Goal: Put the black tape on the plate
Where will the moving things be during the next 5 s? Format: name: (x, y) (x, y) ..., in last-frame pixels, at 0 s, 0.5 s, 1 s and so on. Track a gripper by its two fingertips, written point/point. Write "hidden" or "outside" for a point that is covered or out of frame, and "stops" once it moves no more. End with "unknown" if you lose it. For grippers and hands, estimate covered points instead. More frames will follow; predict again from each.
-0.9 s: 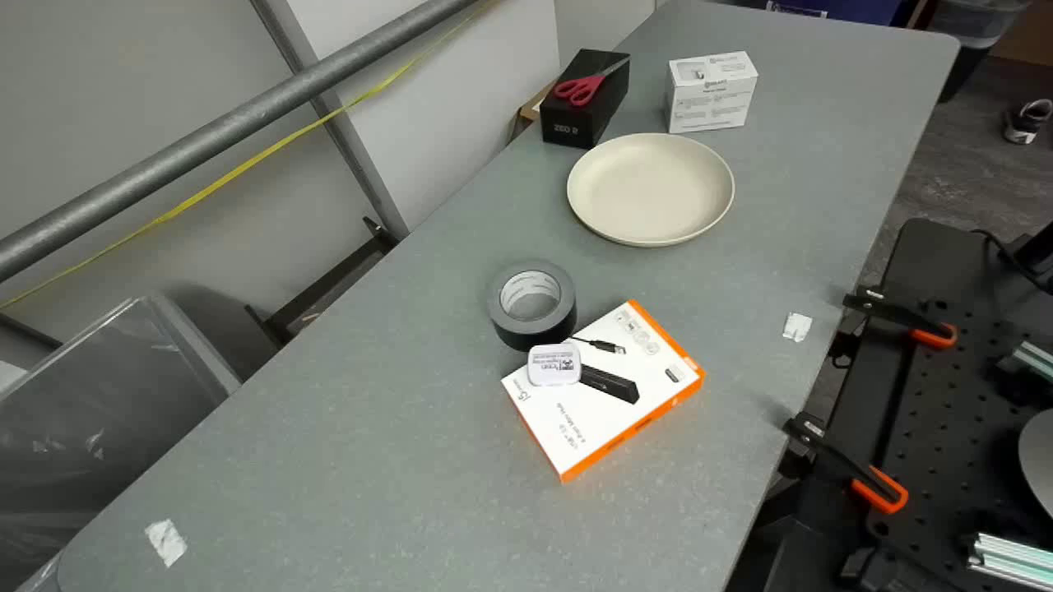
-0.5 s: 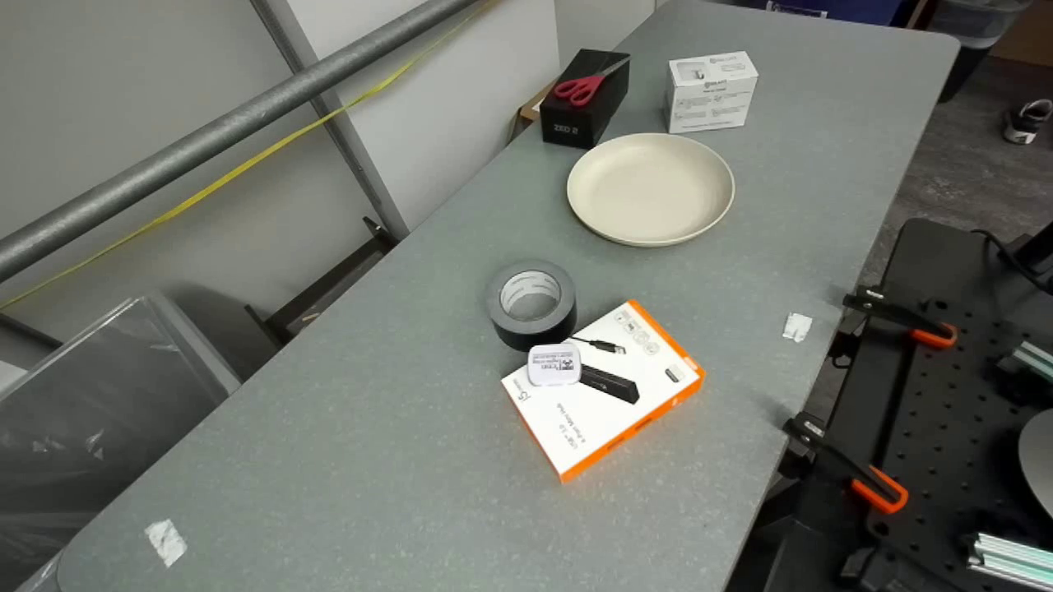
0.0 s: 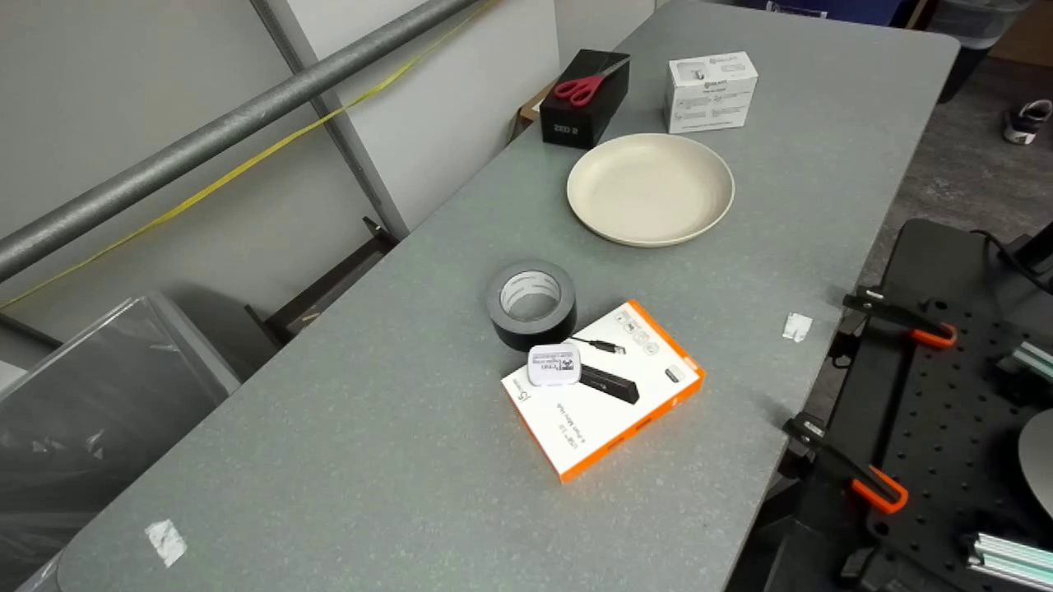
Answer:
black tape roll: (531, 306) (531, 306) (531, 306) (531, 306) (531, 306) (530, 303) (515, 303) (543, 200) (597, 172) (630, 185) (635, 192)
black robot gripper: outside (592, 133)/(645, 72) (587, 145)/(639, 87) (545, 242)/(599, 192) (528, 284)/(578, 239) (530, 293)/(560, 263) (533, 291)/(548, 276) (565, 191)/(582, 179) (618, 165)/(638, 156) (650, 179)/(672, 169) (651, 182)/(689, 166)

